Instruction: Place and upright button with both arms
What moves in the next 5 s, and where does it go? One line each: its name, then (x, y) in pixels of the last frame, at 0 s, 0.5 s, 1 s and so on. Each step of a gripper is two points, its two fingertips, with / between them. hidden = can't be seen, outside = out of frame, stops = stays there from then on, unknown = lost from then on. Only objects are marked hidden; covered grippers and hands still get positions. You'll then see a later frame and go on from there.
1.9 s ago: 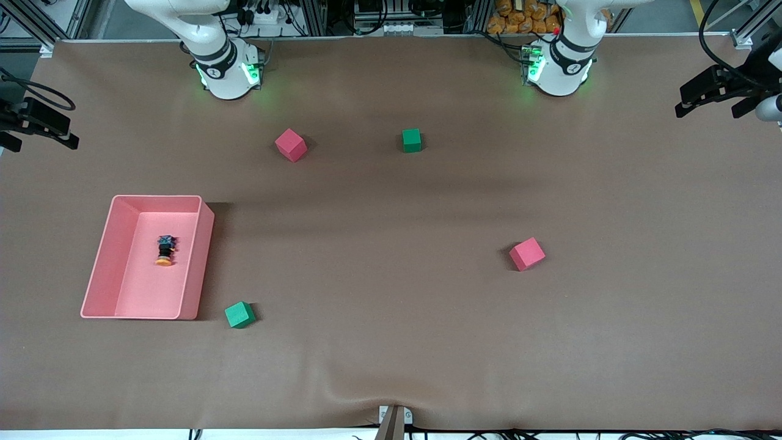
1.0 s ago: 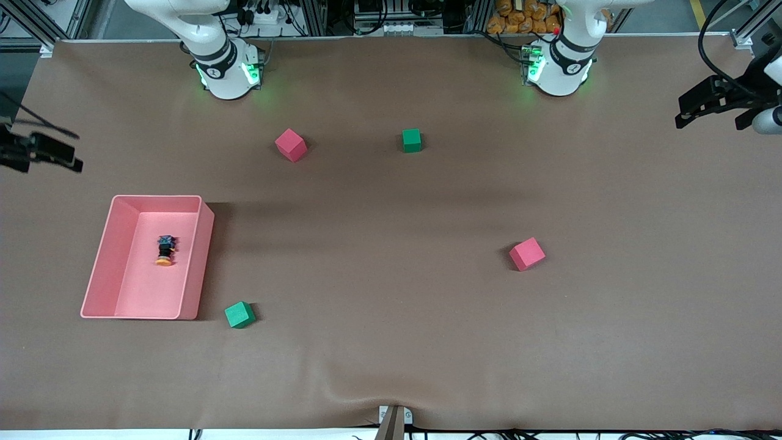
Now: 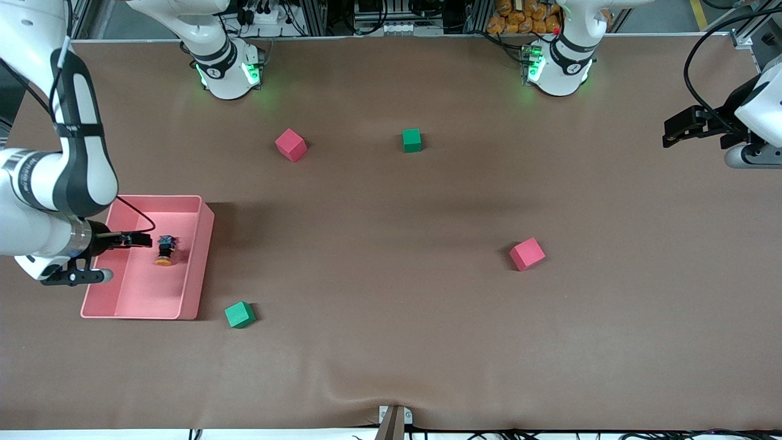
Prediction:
black button with orange cap: (166, 251) (166, 251) (166, 251) (164, 251) (162, 251) (198, 250) (276, 248) (355, 246) (392, 241) (409, 234) (415, 231)
robot's left gripper: (666, 143)/(720, 144) (670, 143)/(724, 142) (672, 143)/(726, 142) (672, 143)/(726, 142) (672, 143)/(725, 142) (672, 143)/(725, 142) (672, 143)/(725, 142) (671, 143)/(725, 142) (674, 145)/(727, 144) (657, 158)/(707, 157) (631, 165)/(679, 167)
robot's right gripper: (112, 244)/(148, 243) (131, 255)/(164, 254) (139, 258)/(171, 257) (150, 255)/(177, 255) (161, 257)/(172, 256) (142, 255)/(153, 255) (190, 257)/(203, 258) (332, 260)/(344, 261) (403, 234)/(414, 233) (402, 237)/(421, 235) (356, 248)/(391, 249)

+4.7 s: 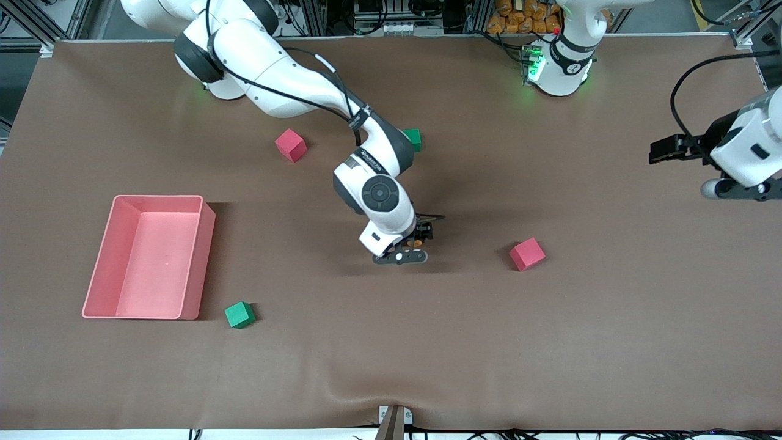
black button with orange cap: (415, 231) (415, 231) (415, 231) (415, 231) hidden hidden hidden hidden hidden hidden (395, 210)
robot's left gripper: (652, 160)/(702, 160) (627, 164)/(676, 167) (584, 169)/(630, 175) (476, 200)/(515, 205) (419, 219)/(453, 222) (403, 224)/(435, 224) (404, 222)/(429, 221) (404, 220)/(426, 220) (408, 220)/(421, 220) (405, 221)/(419, 221) (382, 204)/(395, 199)
robot's right gripper: (394, 241)/(422, 240) (321, 255)/(359, 258) (189, 262)/(234, 269) (77, 208)/(125, 218) (31, 148)/(81, 157) (38, 151)/(88, 159) (35, 158)/(85, 166) (26, 158)/(77, 164) stops

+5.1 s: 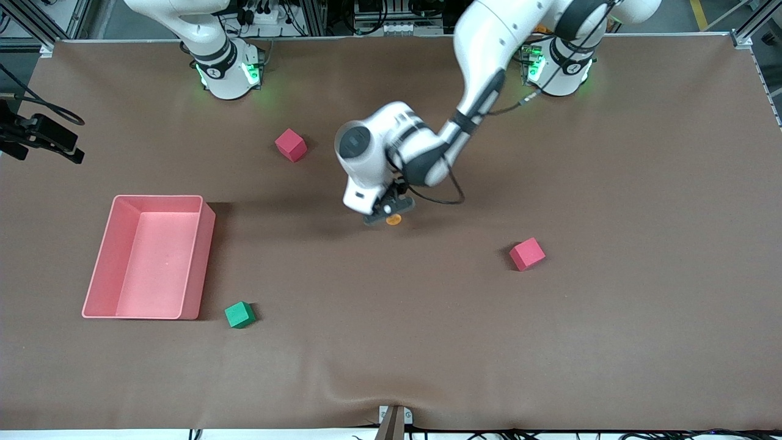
black button with orange cap: (395, 210) (370, 197) (354, 186) (360, 186) (367, 189) stops
robot's left gripper: (381, 204)/(394, 198) (366, 200)/(379, 195) (346, 193)/(360, 190) (355, 194)/(368, 191) (361, 197)/(375, 195) (352, 189)/(375, 183) (338, 135)/(360, 125) (354, 115)/(381, 100) (438, 155)/(469, 137) (553, 176)/(590, 162) (636, 184)/(676, 174)

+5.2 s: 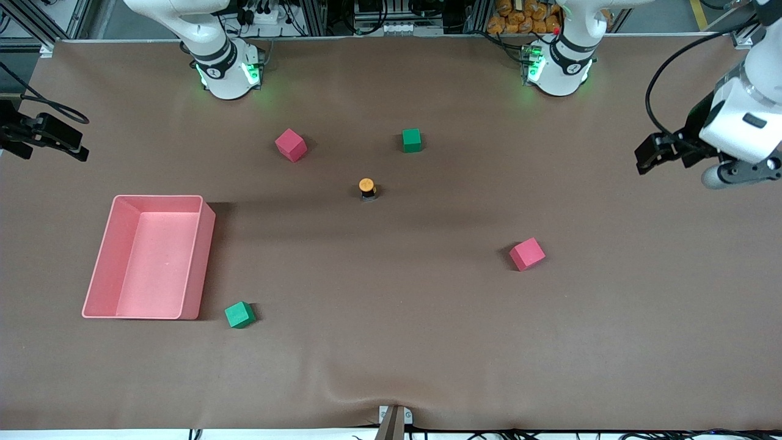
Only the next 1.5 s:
robot's left gripper: (642, 169)/(684, 162) (664, 154)/(705, 148) (671, 149)/(710, 143) (678, 136)/(718, 133)

